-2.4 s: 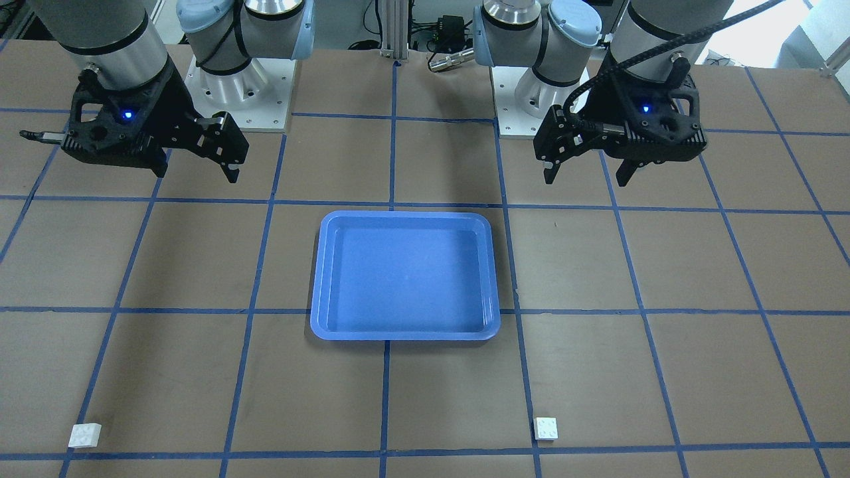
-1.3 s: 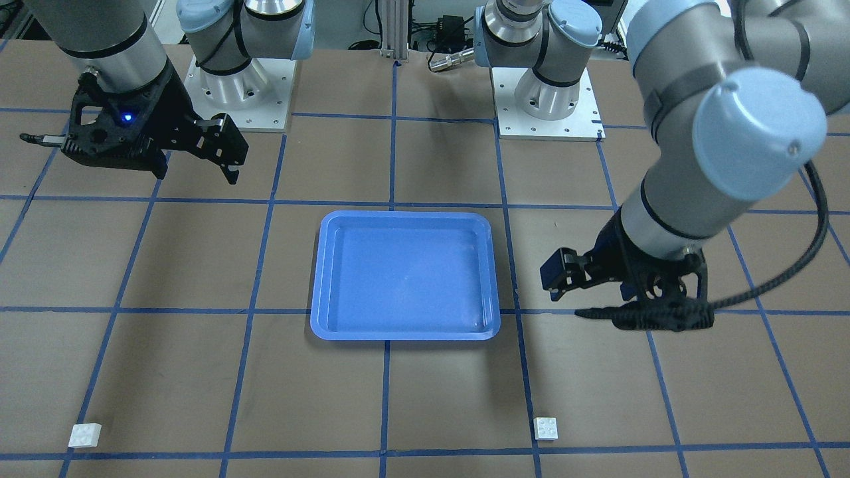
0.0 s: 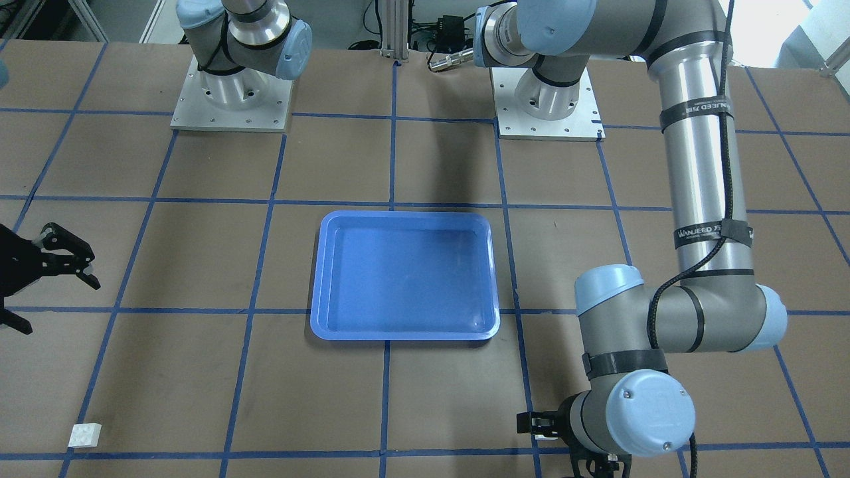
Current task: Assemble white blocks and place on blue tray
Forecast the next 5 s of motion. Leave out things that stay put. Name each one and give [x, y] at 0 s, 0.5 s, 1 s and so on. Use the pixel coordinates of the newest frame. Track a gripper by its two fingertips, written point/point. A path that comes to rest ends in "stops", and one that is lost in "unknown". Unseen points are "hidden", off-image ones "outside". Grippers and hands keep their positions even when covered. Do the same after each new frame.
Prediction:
white block: [546, 429] hidden hidden hidden hidden hidden hidden hidden hidden [414, 274] [414, 274]
robot's left gripper: [585, 428]/[531, 426] [576, 427]/[526, 424] [562, 430]/[536, 428] [554, 416]/[534, 415] [503, 337]/[483, 337] [450, 270]/[432, 271] [423, 269]/[405, 270] [417, 271]/[400, 271] [422, 274]/[405, 274] [424, 276]/[404, 276] [435, 276]/[399, 278]
robot's right gripper: [96, 286]/[34, 326] [75, 326]/[25, 381] [54, 361]/[16, 422] [51, 379]/[22, 439] [52, 402]/[28, 461] [69, 397]/[49, 454] [83, 397]/[65, 453] [85, 398]/[67, 453] stops

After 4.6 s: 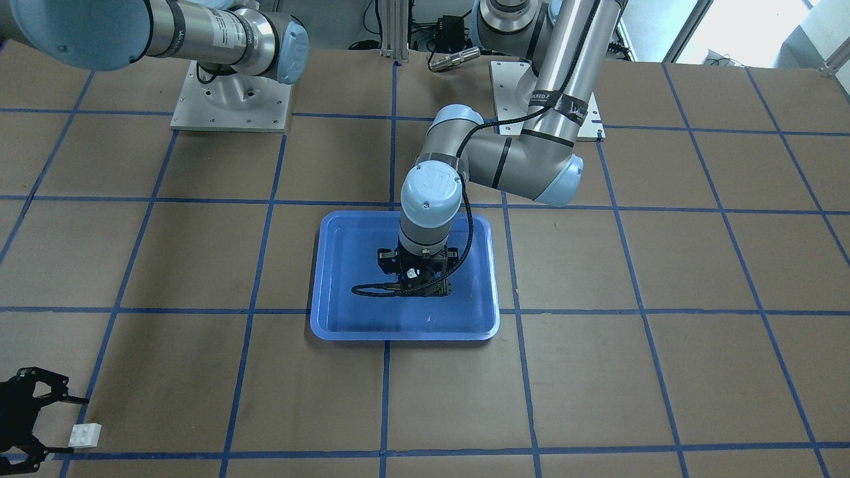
white block: [85, 436] [87, 433] [88, 428] [91, 417] [115, 402] [191, 366] [257, 320] [321, 277] [355, 271] [368, 272] [380, 274]
robot's left gripper: [426, 275]/[402, 276] [441, 277]/[402, 279] [463, 264]/[419, 268] [494, 250]/[446, 253] [503, 240]/[458, 243] [481, 243]/[461, 245] [448, 258]/[448, 258] [440, 264]/[440, 264] [430, 266]/[430, 266] [430, 269]/[430, 269] [429, 273]/[429, 273]
robot's right gripper: [86, 404]/[71, 449] [86, 405]/[72, 448] [86, 408]/[74, 445] [80, 412]/[73, 434] [100, 390]/[96, 412] [193, 359]/[192, 381] [276, 313]/[274, 333] [312, 267]/[310, 284] [348, 261]/[346, 277] [365, 269]/[364, 285] [377, 267]/[376, 282]

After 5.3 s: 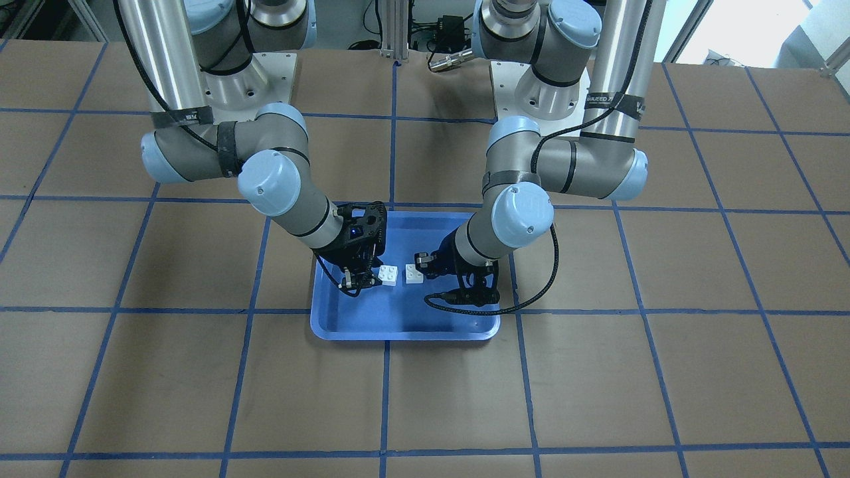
robot's right gripper: [379, 266]/[378, 281] [383, 263]/[382, 278] [385, 265]/[385, 280] [390, 266]/[389, 281] [390, 258]/[386, 287] [384, 247]/[369, 289] [339, 240]/[298, 275] [274, 230]/[216, 241] [246, 209]/[185, 205] [234, 200]/[171, 194] [225, 196]/[161, 188]

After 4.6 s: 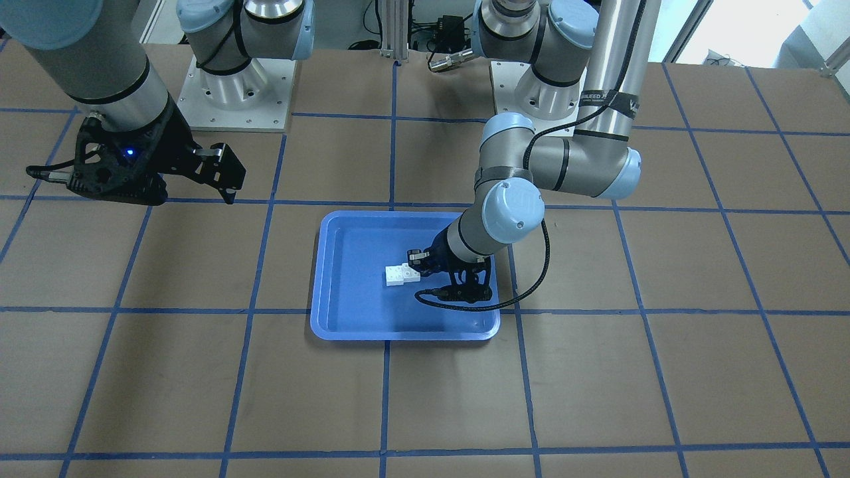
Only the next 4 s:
robot's left gripper: [423, 271]/[422, 271] [422, 272]/[422, 272] [422, 273]/[422, 273] [432, 277]/[432, 277] [477, 262]/[477, 262] [538, 227]/[538, 227] [583, 185]/[575, 185] [610, 170]/[553, 169] [626, 179]/[559, 177]
robot's right gripper: [231, 199]/[167, 192] [225, 194]/[161, 186] [227, 181]/[163, 173] [231, 173]/[167, 166] stops

